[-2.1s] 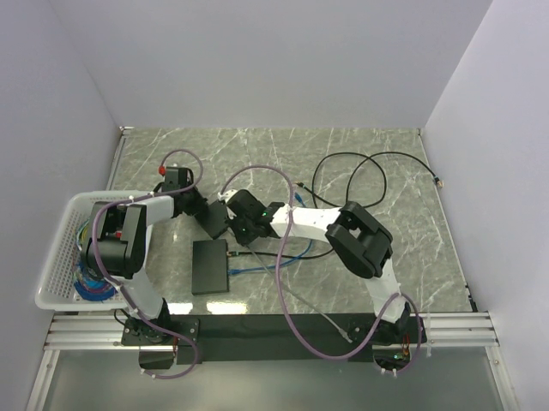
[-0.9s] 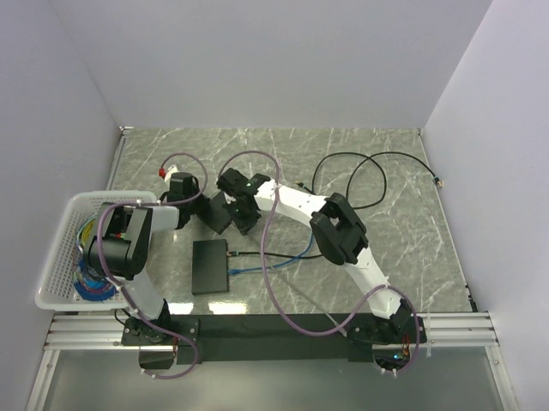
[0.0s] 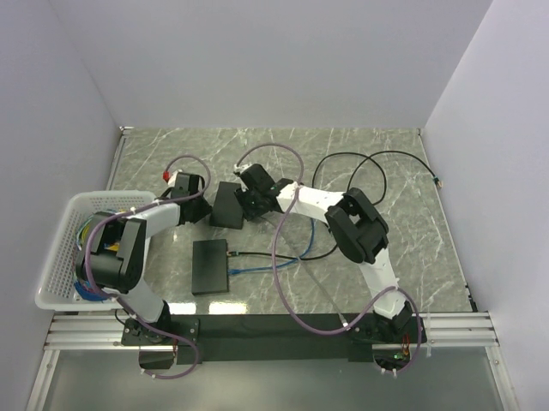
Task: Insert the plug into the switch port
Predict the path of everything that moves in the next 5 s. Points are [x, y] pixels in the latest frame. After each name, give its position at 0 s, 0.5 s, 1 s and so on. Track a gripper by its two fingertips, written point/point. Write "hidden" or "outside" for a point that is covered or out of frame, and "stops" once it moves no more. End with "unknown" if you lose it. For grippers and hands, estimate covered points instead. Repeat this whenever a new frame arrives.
short black ethernet cable: [341, 186] [341, 186] [341, 186] [341, 186] [341, 186] [341, 186] [341, 187] [332, 193] [315, 193] [299, 195] [298, 195]
robot's left gripper: [204, 214]/[209, 210] [198, 208]/[213, 199] [198, 200]/[211, 192] [201, 210]/[213, 203] [203, 209]/[214, 202] [203, 209]/[214, 202] [205, 211]/[216, 205] [208, 212]/[219, 206] [222, 191]/[233, 186] [239, 186]/[247, 185] [247, 186]/[253, 185]
robot's right gripper: [245, 217]/[254, 213] [243, 224]/[259, 215] [266, 184]/[282, 179] [288, 191]/[301, 188] [293, 188]/[306, 186] [299, 184]/[310, 184] [299, 186]/[306, 185] [301, 186]/[301, 186] [279, 175]/[279, 175] [263, 188]/[263, 188] [259, 190]/[259, 190]

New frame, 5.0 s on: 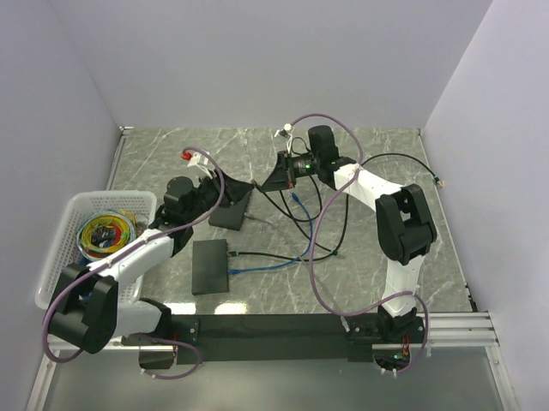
short black ethernet cable: [298, 195] [297, 196] [294, 198] [293, 199] [290, 203] stops
robot's right gripper: [260, 190]/[260, 190] [258, 191]/[258, 191] [256, 195]/[256, 195] [256, 195]/[256, 195] [264, 178]/[274, 173] [248, 196]/[256, 189] [247, 195]/[253, 191] [247, 196]/[251, 194] stops

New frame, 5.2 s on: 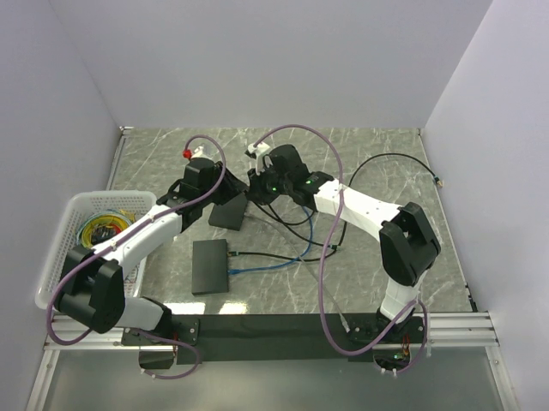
short black ethernet cable: [290, 207] [300, 217] [303, 218] [298, 217] [297, 217] [297, 217] [297, 217] [296, 218] [296, 218] [294, 218] [290, 219]
robot's left gripper: [239, 190]/[245, 185] [213, 188]/[227, 177] [199, 191]/[214, 182] [211, 193]/[224, 185] [225, 188]/[237, 182] [225, 188]/[237, 182] [225, 188]/[237, 182] [226, 188]/[238, 183] [227, 189]/[239, 183] [228, 189]/[240, 184] [225, 192]/[237, 187]
robot's right gripper: [248, 197]/[249, 196] [256, 209]/[257, 208] [263, 208]/[264, 207] [259, 207]/[261, 207] [254, 213]/[256, 212] [256, 215]/[257, 214] [256, 218]/[258, 217] [255, 218]/[256, 217] [254, 219]/[256, 218] [251, 222]/[252, 221] [248, 220]/[249, 219]

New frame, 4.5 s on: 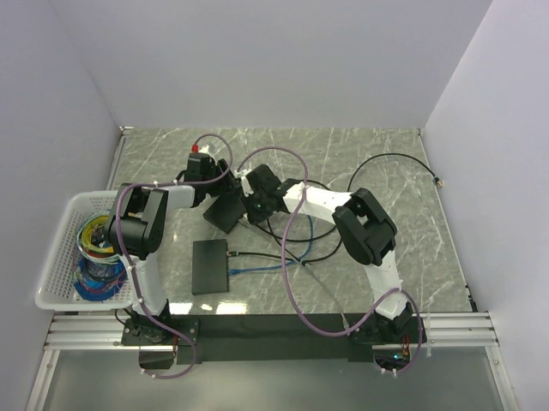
robot's left gripper: [228, 189]/[240, 184] [225, 192]/[237, 187] [223, 194]/[235, 189] [219, 198]/[231, 193] [219, 199]/[230, 194] [219, 199]/[230, 194] [219, 198]/[229, 194] [218, 198]/[229, 193] [224, 188]/[237, 184] [222, 189]/[236, 182] [202, 178]/[222, 167]
robot's right gripper: [251, 222]/[252, 221] [248, 220]/[249, 219] [248, 223]/[249, 222] [247, 223]/[248, 222] [245, 223]/[247, 222] [244, 223]/[245, 222] [243, 222]/[245, 221] [243, 221]/[244, 221] [246, 219]/[247, 218] [237, 195]/[244, 191] [246, 185]/[255, 179]

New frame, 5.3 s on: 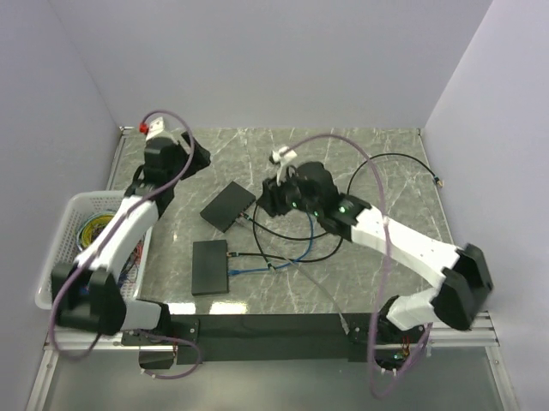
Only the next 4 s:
robot's left gripper: [185, 164]/[207, 153] [158, 198]/[181, 183] [145, 223]/[168, 208] [142, 208]/[167, 197] [147, 196]/[175, 188] stops
robot's right gripper: [256, 202]/[265, 195] [262, 260]/[270, 250] [275, 292]/[283, 281] [282, 290]/[290, 280] [282, 291]/[290, 282] [283, 291]/[291, 282] [287, 292]/[294, 283] [284, 297]/[292, 287] [284, 297]/[291, 287]

